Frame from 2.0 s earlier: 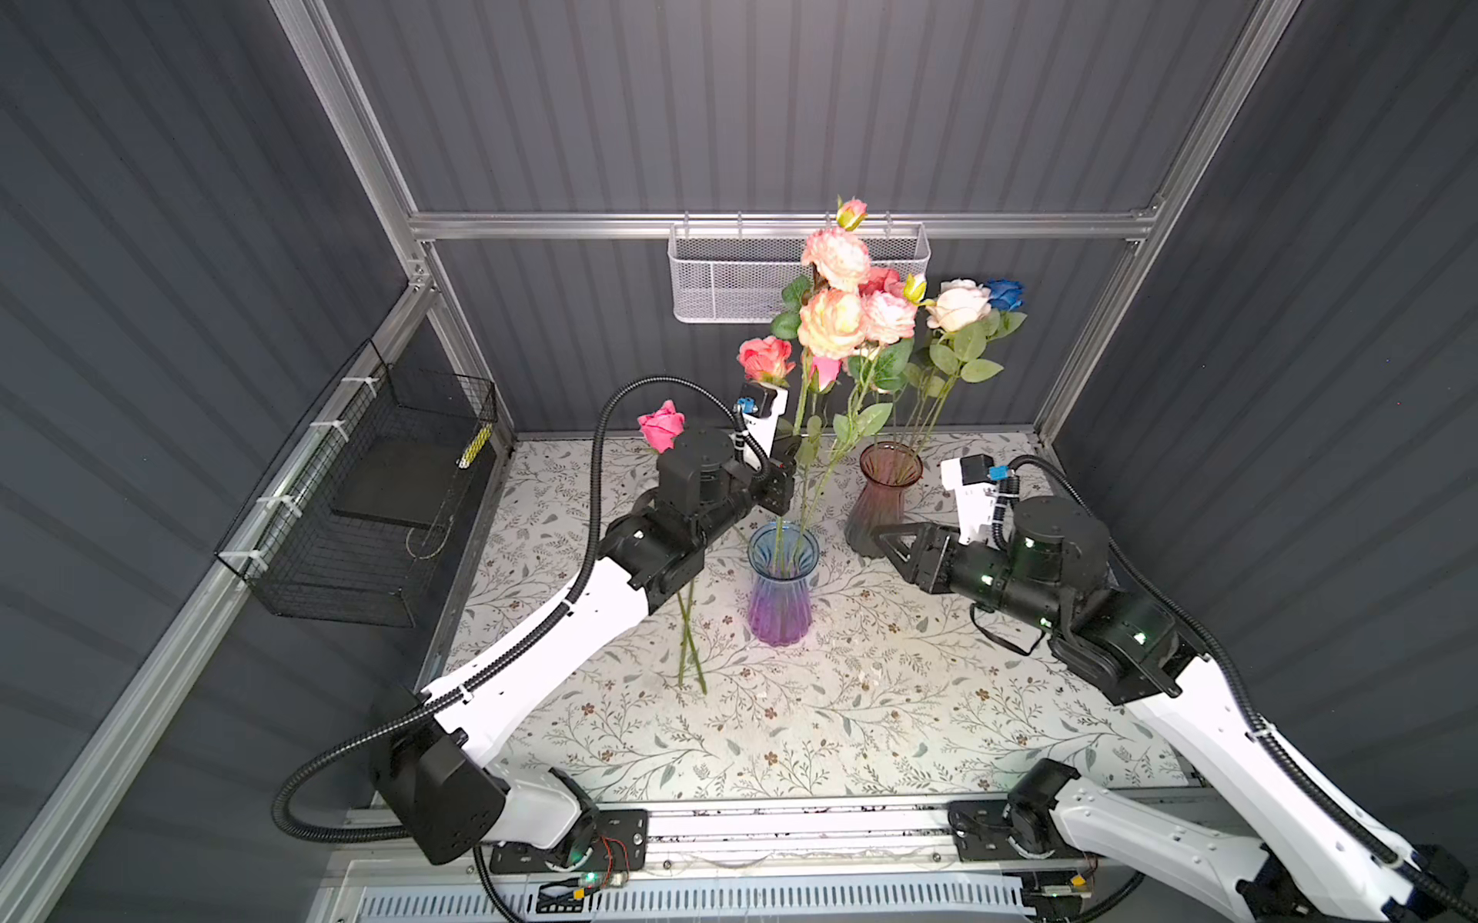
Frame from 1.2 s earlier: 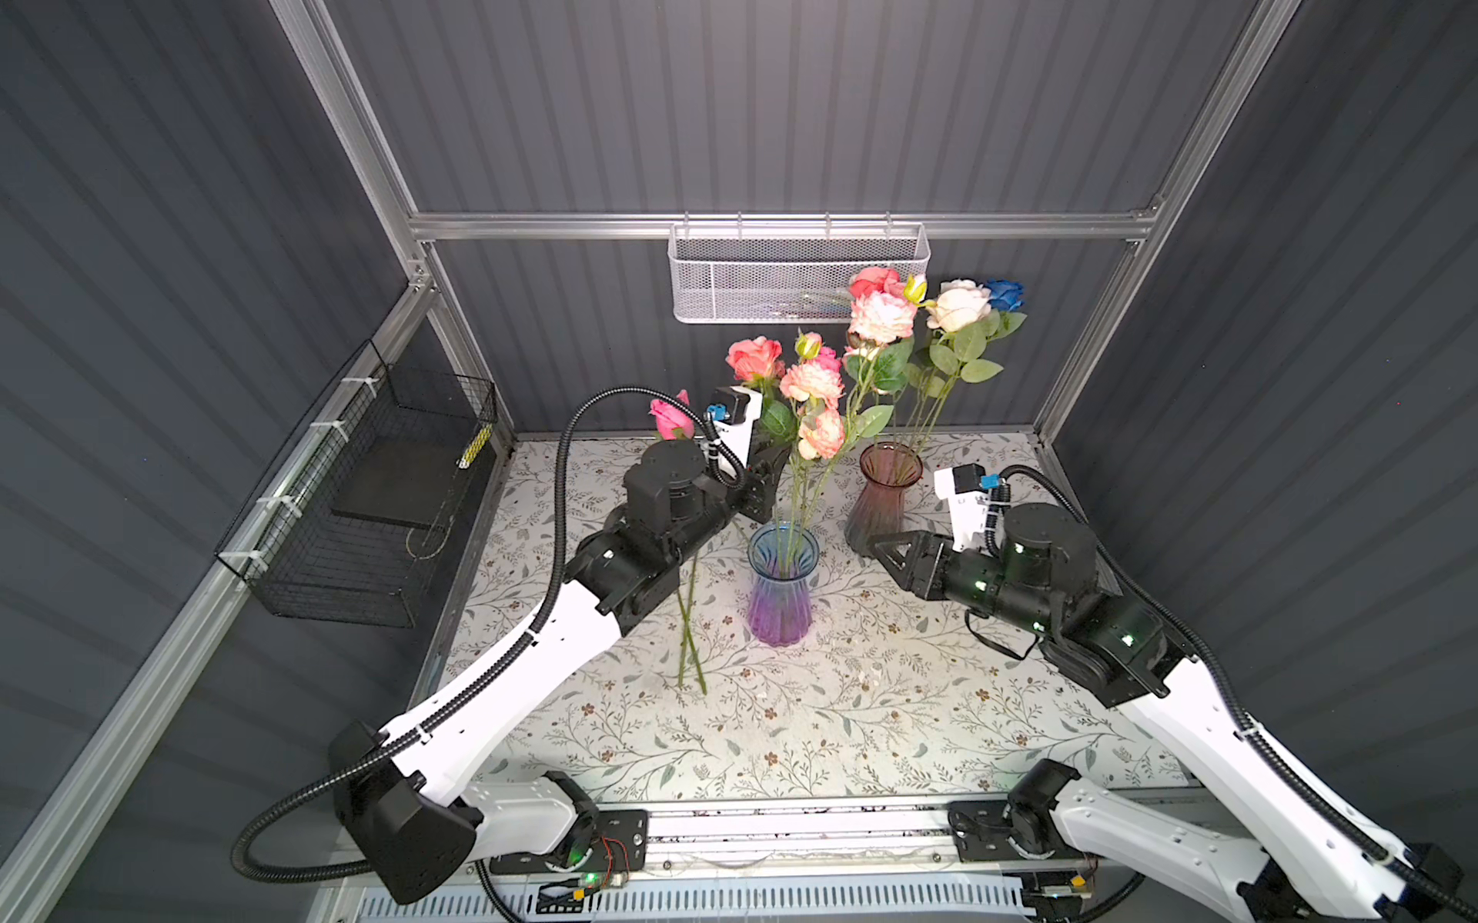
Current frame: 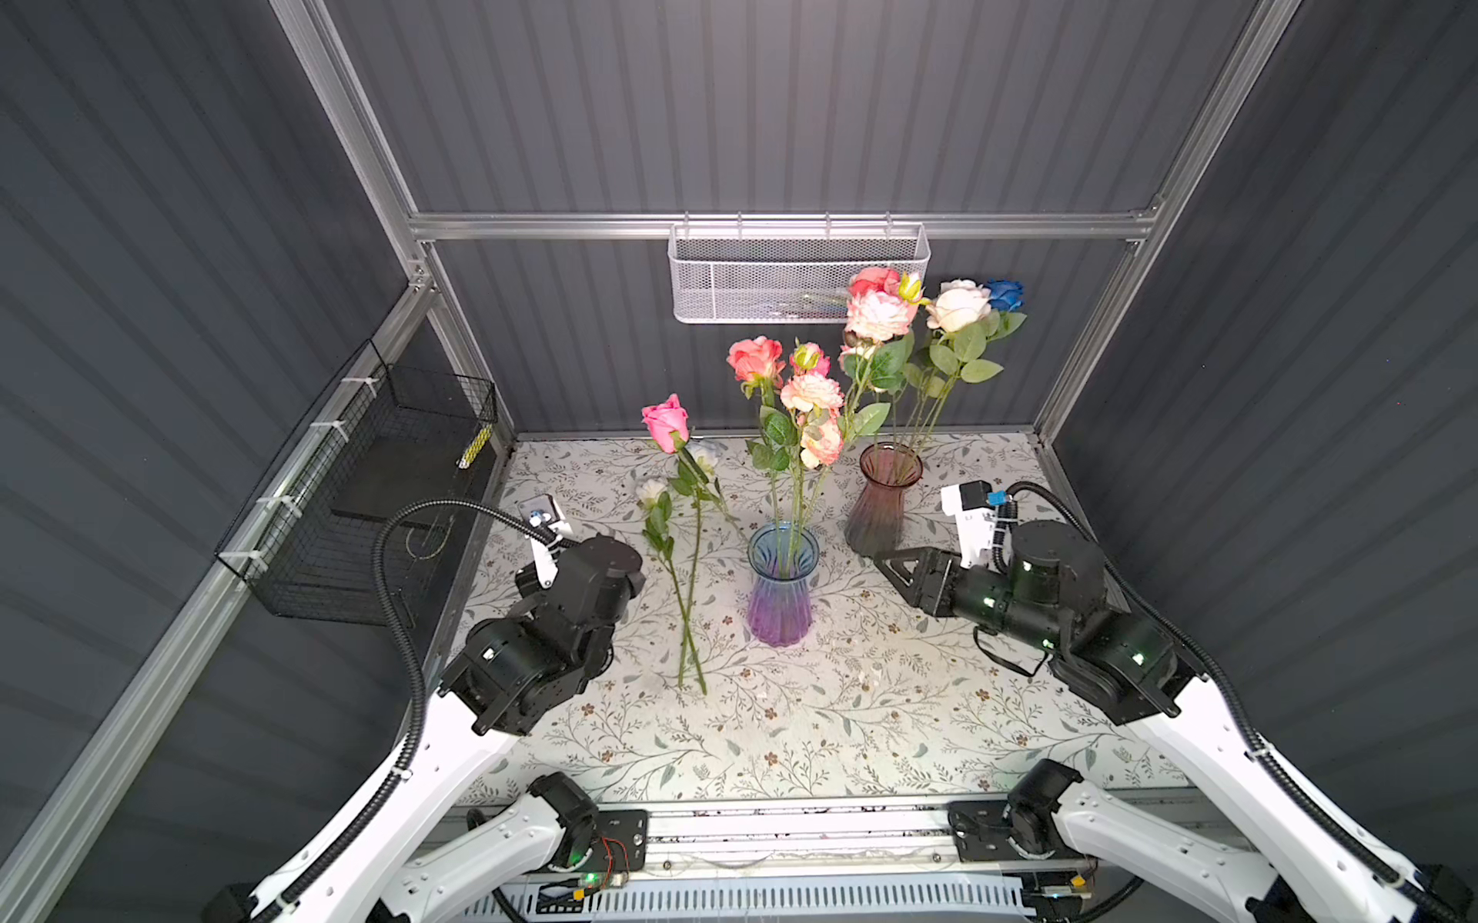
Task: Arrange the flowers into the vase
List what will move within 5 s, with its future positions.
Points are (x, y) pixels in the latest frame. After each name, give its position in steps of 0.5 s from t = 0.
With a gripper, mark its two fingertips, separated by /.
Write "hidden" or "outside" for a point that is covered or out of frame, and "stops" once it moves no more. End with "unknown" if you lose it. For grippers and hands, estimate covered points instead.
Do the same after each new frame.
long-stemmed white rose: (695, 545) (695, 545) (695, 545) (693, 542) (688, 533) (663, 452) (513, 305) (619, 278) (649, 280) (649, 289) (651, 298)
robot's left gripper: (548, 557)/(598, 538) (626, 607)/(661, 594) (676, 596)/(695, 593) (687, 600)/(692, 600) (687, 584)/(689, 584) (662, 545)/(665, 545) (596, 498)/(599, 498) (657, 480)/(660, 481) (685, 497)/(688, 499) stops
robot's right gripper: (876, 558)/(891, 560) (878, 570)/(893, 572) (864, 564)/(879, 567) (871, 566)/(887, 569) (883, 565)/(897, 568) (888, 566)/(902, 569) (874, 538)/(889, 539) (823, 465)/(842, 458) (703, 404)/(727, 392) (661, 423)/(683, 414) (699, 427)/(721, 417)

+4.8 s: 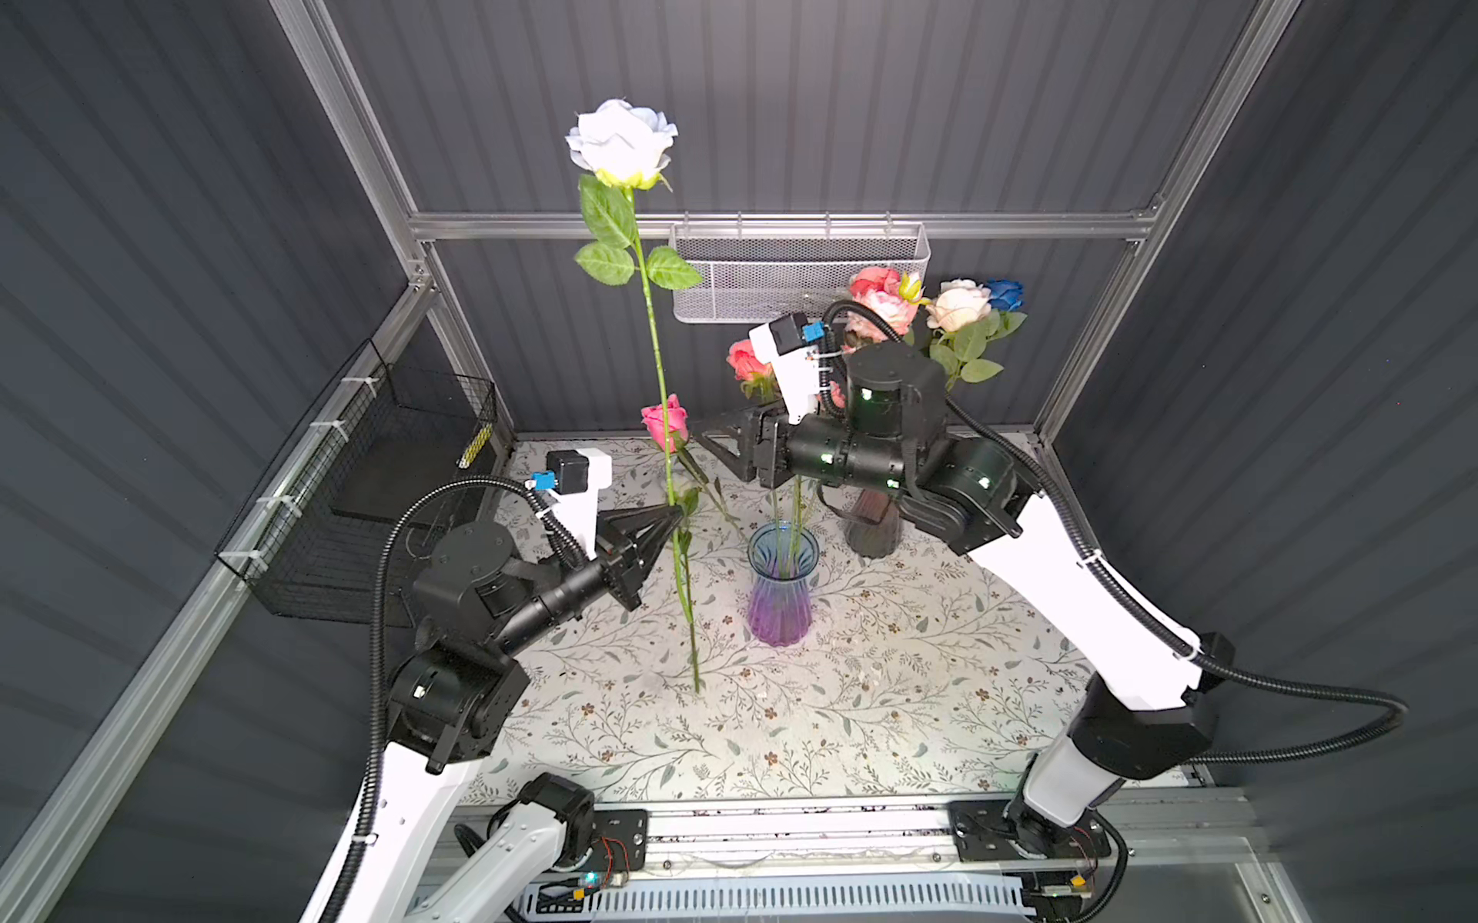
long-stemmed white rose: (642, 291) (665, 309) (663, 309) (689, 425) (717, 537) (721, 531) (725, 524) (725, 524) (725, 520) (732, 519) (728, 502)
robot's left gripper: (680, 509)/(682, 510) (686, 512)/(688, 513) (685, 514)/(687, 515) (678, 510)/(692, 517) (672, 503)/(681, 507) (641, 512)/(677, 520) (639, 540)/(679, 548) stops
robot's right gripper: (692, 434)/(715, 425) (667, 422)/(689, 413) (665, 427)/(674, 424) (658, 430)/(663, 428) (663, 440)/(668, 438) (746, 473)/(768, 459) (751, 573)/(773, 559) (737, 574)/(762, 559) (740, 558)/(750, 552) (742, 551)/(746, 549) (748, 539)/(752, 537)

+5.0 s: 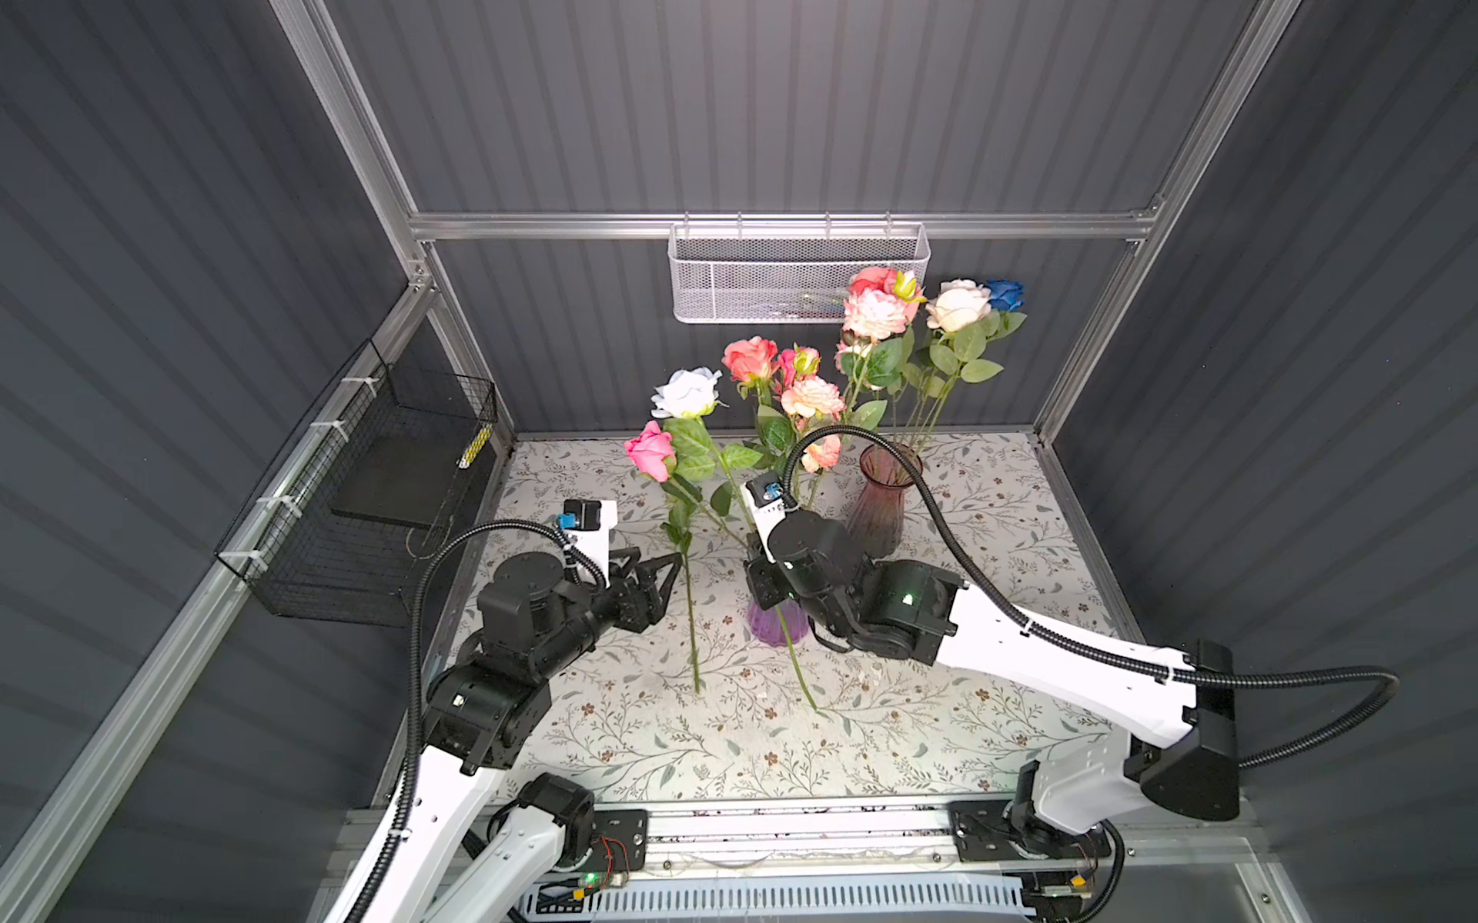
long-stemmed white rose: (727, 501) (734, 459) (730, 409) (726, 360) (712, 455) (711, 483) stops
shorter white rose: (684, 563) (684, 563) (684, 563) (684, 563) (684, 563) (684, 563) (684, 563) (684, 563) (680, 570) (662, 571) (651, 595)
robot's left gripper: (642, 551)/(681, 558) (643, 545)/(682, 551) (642, 543)/(682, 551) (618, 548)/(679, 559) (620, 551)/(681, 560) (615, 564)/(664, 558) (633, 607)/(676, 597) (667, 577)/(699, 573) (682, 565)/(683, 565) (660, 567)/(661, 567) (642, 556)/(643, 555)
robot's right gripper: (749, 538)/(753, 536) (753, 510)/(757, 508) (760, 428)/(764, 425) (751, 409)/(755, 407) (750, 488)/(770, 477) (806, 473)/(833, 463) (918, 558)/(943, 554) (937, 593)/(964, 592) (944, 596)/(969, 596) (918, 595)/(940, 593) (892, 583)/(912, 580)

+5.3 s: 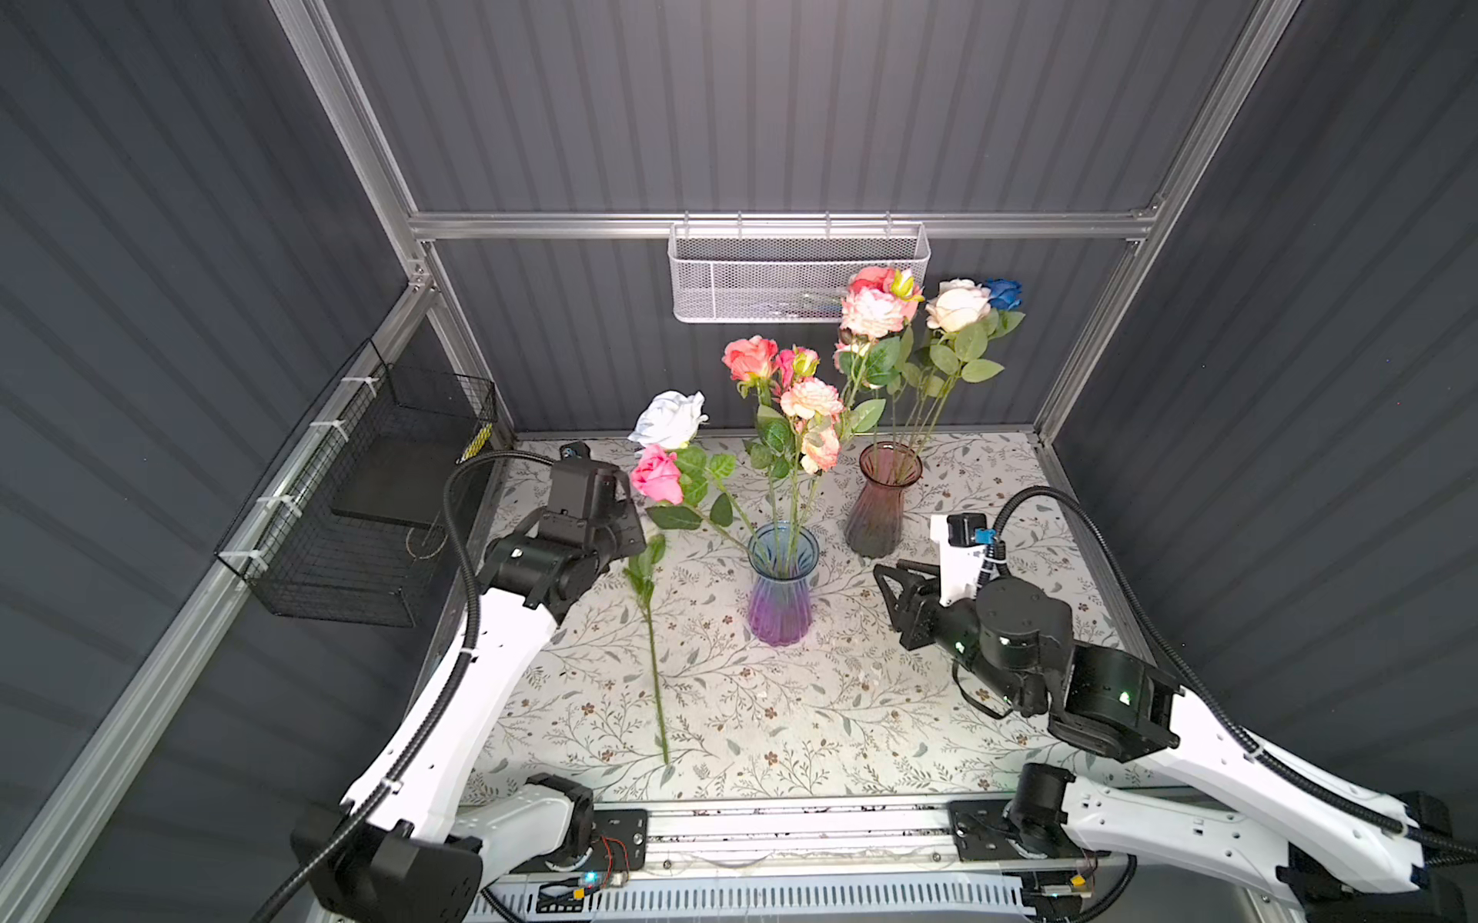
shorter white rose: (649, 621) (649, 621) (649, 621) (649, 615) (629, 564) (573, 455) (559, 371) (610, 314) (718, 332) (795, 399) (790, 459)
robot's left gripper: (616, 522)/(617, 522) (626, 591)/(650, 585) (641, 600)/(658, 598) (645, 593)/(647, 593) (626, 546)/(629, 546) (551, 457)/(555, 457) (588, 414)/(591, 415) (651, 378)/(653, 379) (804, 369)/(806, 370) (801, 386)/(806, 389) (761, 416)/(824, 449)
robot's right gripper: (875, 569)/(896, 564) (861, 564)/(884, 558) (873, 571)/(897, 565) (876, 573)/(900, 568) (872, 569)/(893, 563) (808, 539)/(833, 523) (746, 537)/(780, 506) (707, 513)/(743, 475) (866, 483)/(903, 465) (905, 499)/(943, 488) (915, 513)/(953, 502)

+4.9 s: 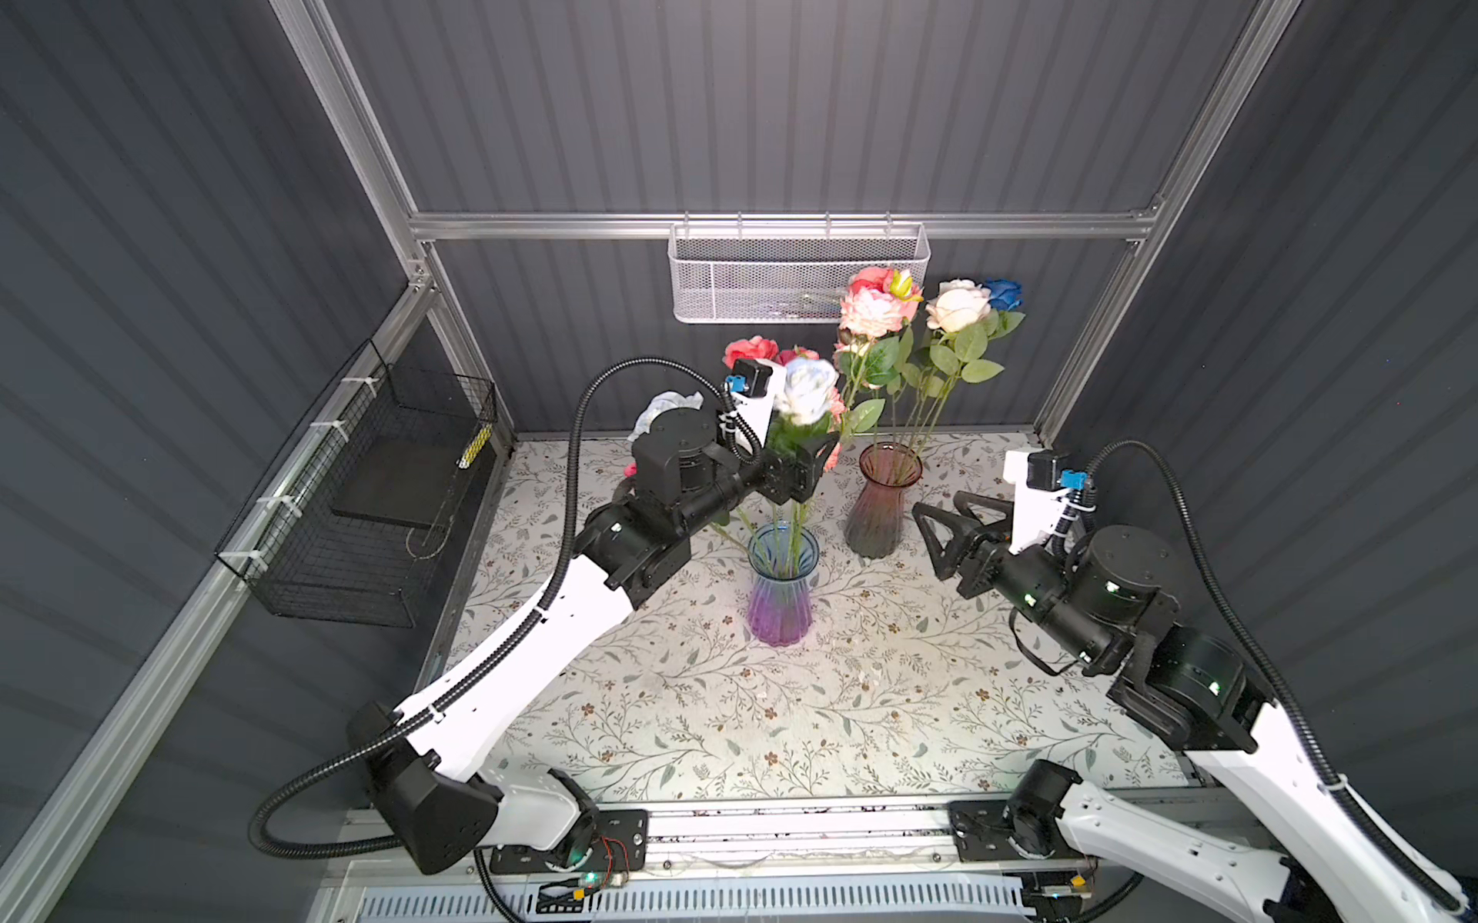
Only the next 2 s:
shorter white rose: (799, 450) (764, 483) (749, 495) stops
robot's left gripper: (782, 408)/(837, 436) (617, 392)/(703, 418) (563, 545)/(632, 549) (562, 588)/(619, 582) (578, 558)/(631, 555)
robot's right gripper: (914, 507)/(951, 496) (942, 510)/(1003, 502) (976, 537)/(1050, 538) (957, 572)/(1015, 574) (957, 541)/(1014, 544)

